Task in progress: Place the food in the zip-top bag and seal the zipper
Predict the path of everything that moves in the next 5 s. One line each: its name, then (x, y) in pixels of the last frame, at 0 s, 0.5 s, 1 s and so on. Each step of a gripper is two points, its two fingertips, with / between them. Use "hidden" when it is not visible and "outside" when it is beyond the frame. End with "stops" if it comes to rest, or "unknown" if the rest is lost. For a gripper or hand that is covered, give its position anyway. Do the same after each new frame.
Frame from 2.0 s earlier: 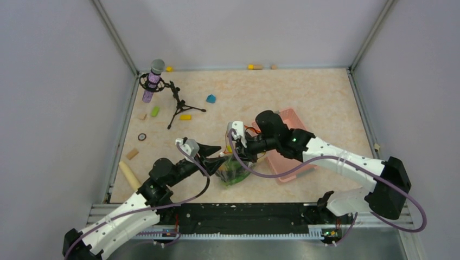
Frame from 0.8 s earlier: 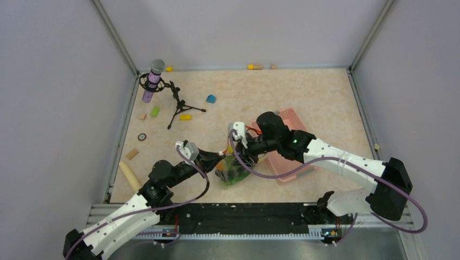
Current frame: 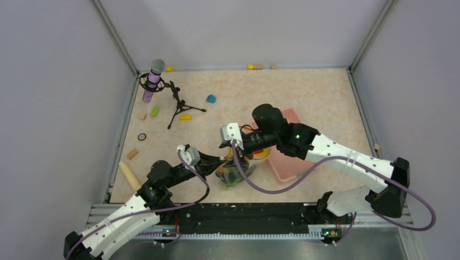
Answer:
clear zip-top bag of toy food with red zipper: (241, 162) (240, 161) (240, 161) (238, 162) (237, 163) (236, 163) (234, 161) (232, 159) (228, 158) (224, 158) (221, 158)
robot's left gripper: (227, 159)/(227, 159) (226, 159)/(226, 159) (225, 159)/(225, 159) (222, 159)/(222, 159) (221, 158)/(221, 158) (219, 157)/(219, 157) (214, 152)/(214, 152) (207, 146)/(207, 146) (200, 142)/(200, 142) (195, 141)/(195, 141) (191, 140)/(191, 140)
robot's right gripper: (223, 166)/(219, 149) (218, 166)/(216, 156) (218, 161)/(218, 160) (218, 158)/(218, 157) (218, 156)/(218, 155) (220, 155)/(220, 154) (223, 151)/(223, 151) (225, 150)/(225, 149) stops

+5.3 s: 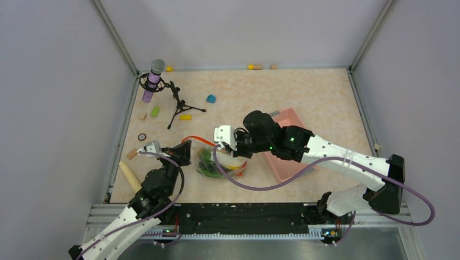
clear zip-top bag of toy food with red zipper: (219, 157) (217, 157) (214, 157) (211, 157) (209, 157) (208, 157) (208, 155) (210, 146) (215, 136) stops
robot's left gripper: (189, 140)/(189, 140) (185, 140)/(185, 140) (182, 140)/(182, 140) (176, 142)/(176, 142) (174, 142)/(174, 142) (173, 143)/(173, 143) (173, 144)/(180, 139) (170, 145)/(182, 138) (169, 147)/(184, 137) (163, 146)/(178, 134) (157, 151)/(173, 137)
robot's right gripper: (227, 150)/(227, 149) (228, 151)/(228, 150) (229, 150)/(229, 149) (230, 149)/(230, 148) (230, 149)/(230, 148) (230, 149)/(230, 148) (230, 146)/(230, 145) (233, 127)/(235, 123) (233, 121)/(249, 104) (305, 78)/(330, 85) (333, 83)/(357, 97)

